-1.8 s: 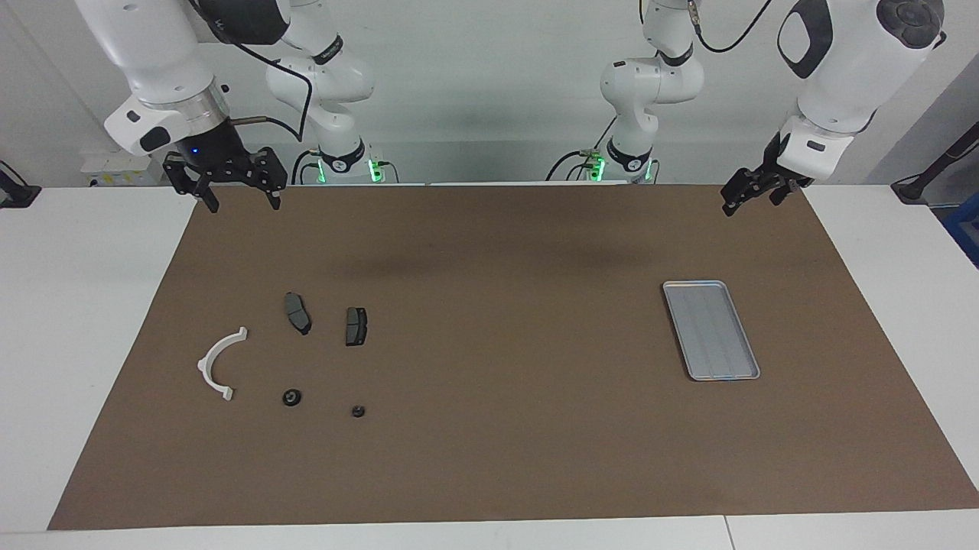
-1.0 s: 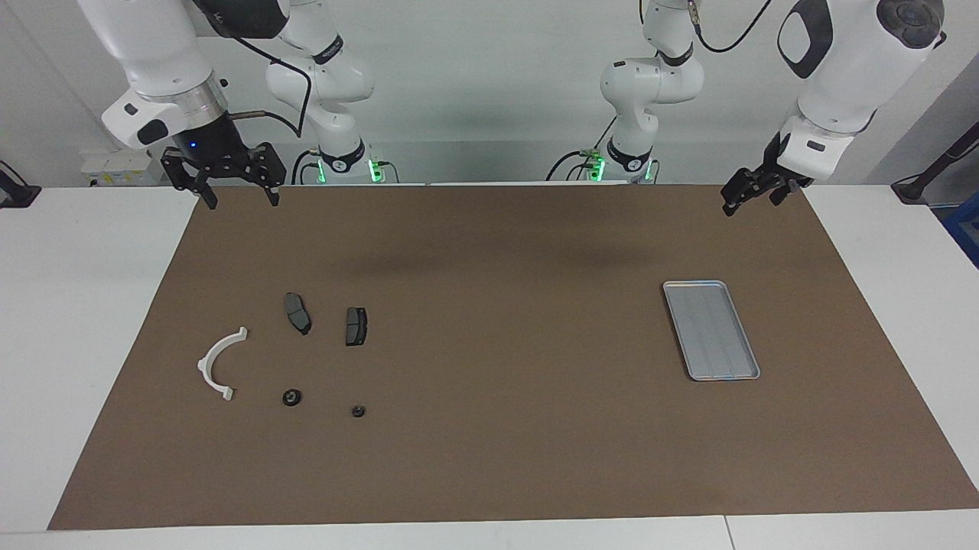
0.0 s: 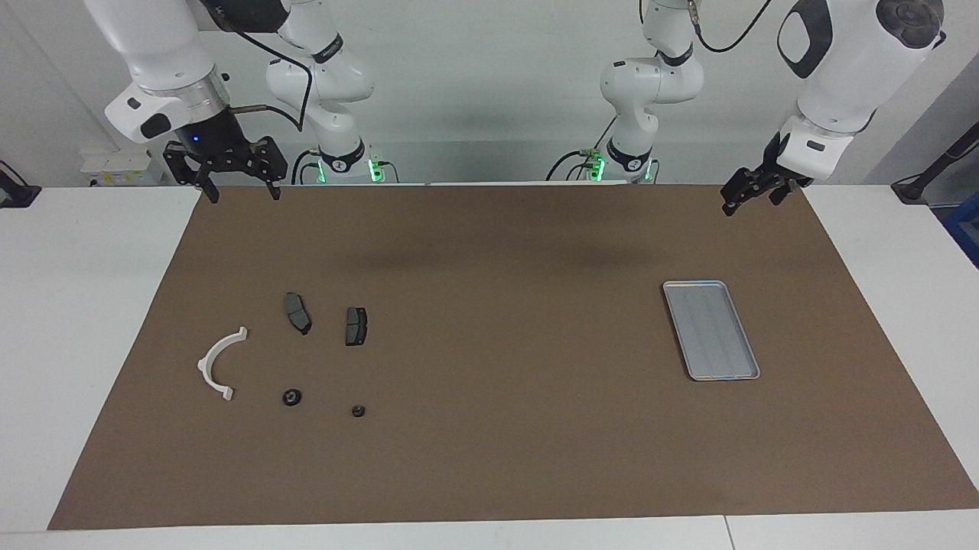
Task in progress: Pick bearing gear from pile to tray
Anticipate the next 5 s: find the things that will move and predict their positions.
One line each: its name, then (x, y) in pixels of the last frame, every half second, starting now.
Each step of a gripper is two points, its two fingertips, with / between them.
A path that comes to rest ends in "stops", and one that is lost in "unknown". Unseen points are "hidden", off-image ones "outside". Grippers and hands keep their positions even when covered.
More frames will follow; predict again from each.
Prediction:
small black bearing gear: (358, 411) (358, 411) (358, 411) (358, 411) (358, 411) (358, 411) (358, 411) (358, 413) (357, 412) (390, 378) (451, 321)
robot's right gripper: (223, 203)/(279, 200) (273, 276)/(324, 273) (315, 343)/(362, 343) (330, 385)/(375, 386) (330, 398)/(374, 399) (334, 405)/(371, 406) (337, 411)/(371, 413) (345, 416)/(363, 417) (347, 417)/(359, 418) (339, 386)/(351, 387) (414, 267)/(426, 270)

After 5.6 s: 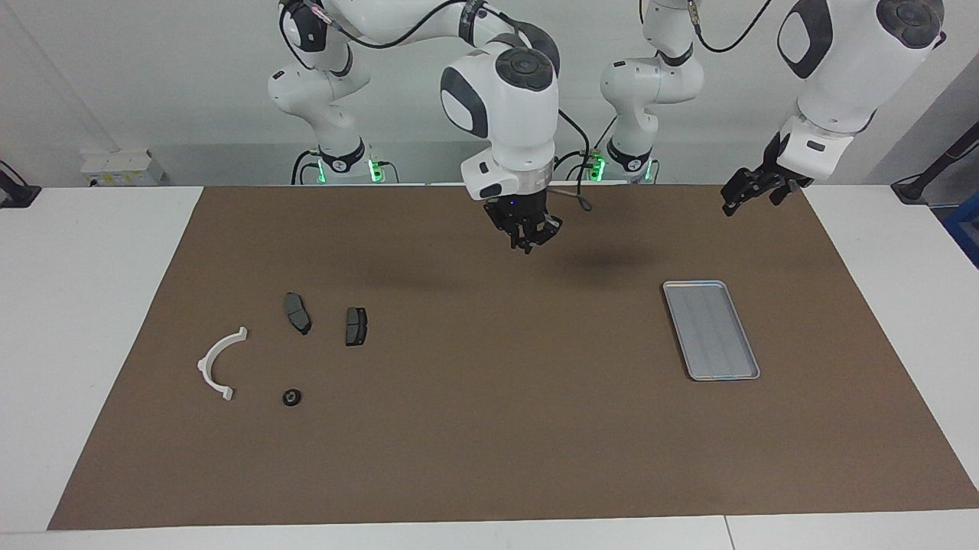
small black bearing gear: (528, 249) (542, 289) (550, 316) stops
robot's left gripper: (731, 211)/(774, 200) (731, 211)/(774, 200) (731, 211)/(774, 200) (731, 211)/(774, 200) (731, 211)/(774, 200) (716, 216)/(761, 207) (642, 250)/(683, 244) (562, 299)/(600, 289) (533, 321)/(567, 307) stops
robot's right gripper: (526, 259)/(536, 263) (545, 302)/(554, 307) (542, 317)/(550, 321) (523, 308)/(552, 324) (450, 318)/(495, 332) (302, 350)/(356, 346) (243, 381)/(296, 372) (257, 389)/(305, 381) (266, 400)/(312, 392) (270, 400)/(316, 394) (279, 401)/(307, 397)

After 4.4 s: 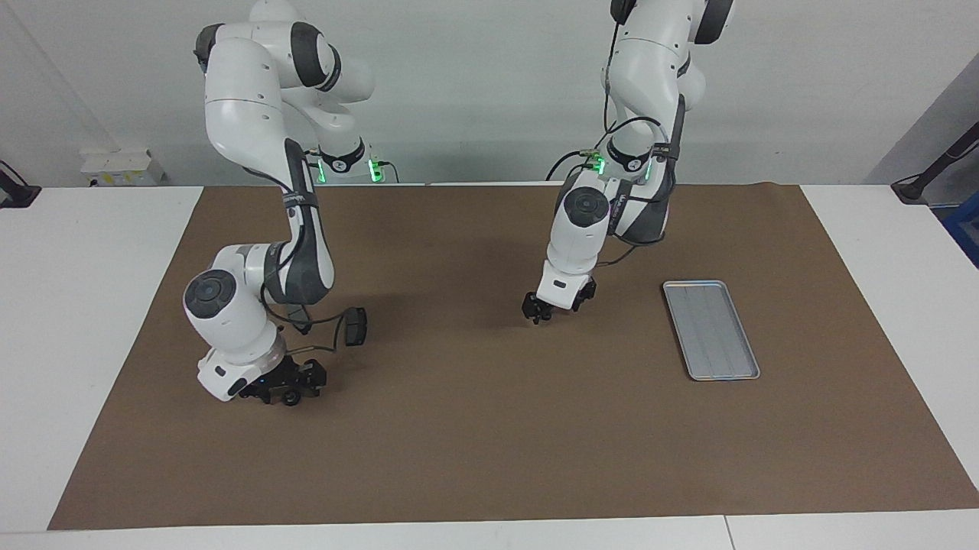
small black bearing gear: (546, 315) (546, 315) (546, 315) (544, 317) (571, 314) (640, 295) (684, 289) (698, 294) stops
large black bearing gear: (292, 397) (292, 397) (292, 397) (292, 397) (292, 386) (299, 346) (421, 281) (513, 273) (539, 301) (538, 316) (534, 318)
robot's left gripper: (537, 323)/(572, 311) (531, 323)/(566, 313) (532, 324)/(562, 315) (540, 323)/(556, 318) (553, 320)/(562, 317) (643, 297)/(653, 295) (690, 290)/(699, 288) (700, 297)/(709, 296) (693, 303)/(702, 302) (683, 304)/(717, 300) (674, 309)/(710, 303)
robot's right gripper: (270, 400)/(315, 393) (276, 401)/(309, 397) (284, 400)/(303, 398) (285, 400)/(302, 398) (286, 393)/(304, 390) (289, 350)/(308, 347) (406, 274)/(424, 278) (506, 265)/(522, 271) (532, 300)/(546, 306) (529, 317)/(542, 323) (513, 312)/(542, 327)

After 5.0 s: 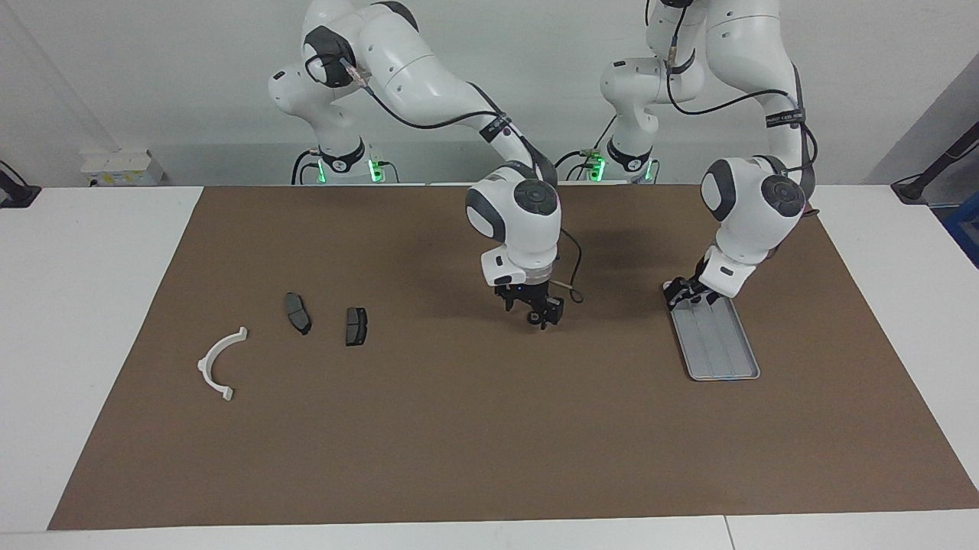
large black bearing gear: (534, 318) (534, 318) (534, 318) (534, 318) (534, 318) (534, 318) (533, 318) (583, 316) (665, 319) (706, 326) (710, 332)
robot's left gripper: (673, 309)/(709, 303) (603, 314)/(637, 299) (532, 325)/(567, 311) (521, 324)/(554, 308) (521, 325)/(553, 308) (522, 328)/(552, 312) (533, 325)/(545, 318) (595, 321)/(608, 314) (700, 315)/(714, 313) (700, 331)/(715, 330) (709, 336)/(724, 336)
robot's right gripper: (511, 311)/(542, 328) (441, 321)/(484, 336) (337, 329)/(387, 330) (273, 318)/(326, 316) (239, 291)/(296, 285) (224, 217)/(283, 211) (230, 210)/(287, 205) (230, 211)/(286, 206) (231, 216)/(287, 211) (225, 216)/(282, 212) (220, 216)/(277, 213)

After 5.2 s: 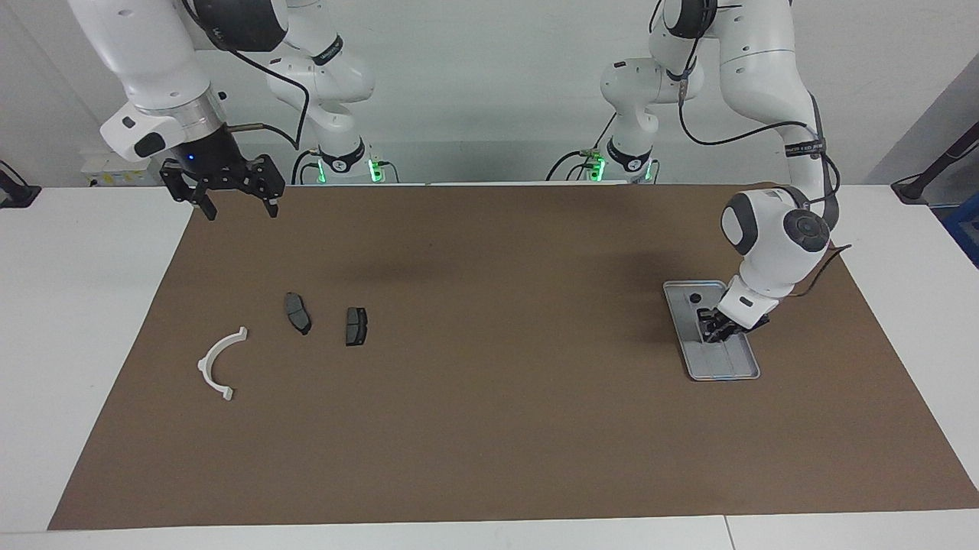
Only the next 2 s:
robot's left gripper: (709, 339)/(724, 338) (707, 341)/(722, 340) (708, 315)/(750, 314) (722, 260)/(765, 255) (743, 235)/(788, 229)

